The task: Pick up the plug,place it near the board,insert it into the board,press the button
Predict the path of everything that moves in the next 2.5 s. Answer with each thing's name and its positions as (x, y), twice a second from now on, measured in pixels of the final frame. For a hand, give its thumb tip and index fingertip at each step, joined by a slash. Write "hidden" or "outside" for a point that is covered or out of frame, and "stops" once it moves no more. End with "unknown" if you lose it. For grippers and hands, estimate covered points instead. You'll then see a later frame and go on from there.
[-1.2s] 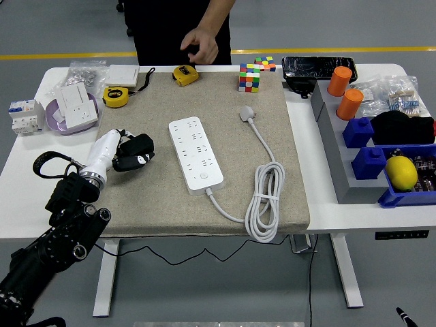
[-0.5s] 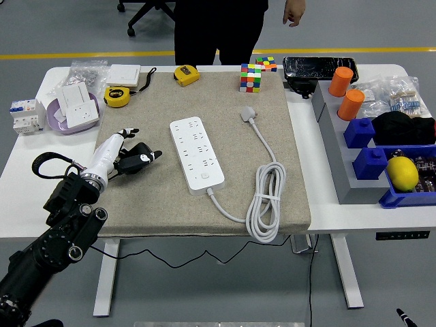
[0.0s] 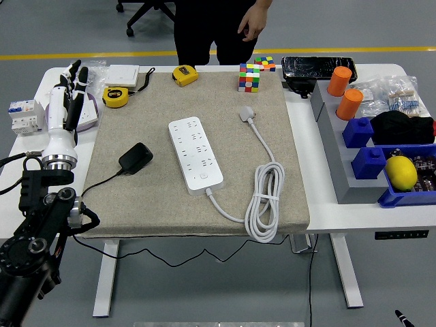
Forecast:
left robot hand: (84, 69)/(78, 62) (1, 89)/(29, 77) (16, 104)/(34, 106) (47, 112)/(41, 117) (46, 113)/(50, 116) (45, 115)/(57, 117)
right robot hand: (397, 312)/(418, 326) (395, 312)/(416, 326) (390, 313)/(411, 326) (385, 313)/(406, 326) (386, 318)/(407, 326) (389, 319)/(410, 326)
human hand: (239, 32)/(244, 40) (269, 22)/(275, 27) (243, 25)/(249, 29) (242, 20)/(247, 24) (249, 14)/(253, 19) (249, 17)/(253, 21)

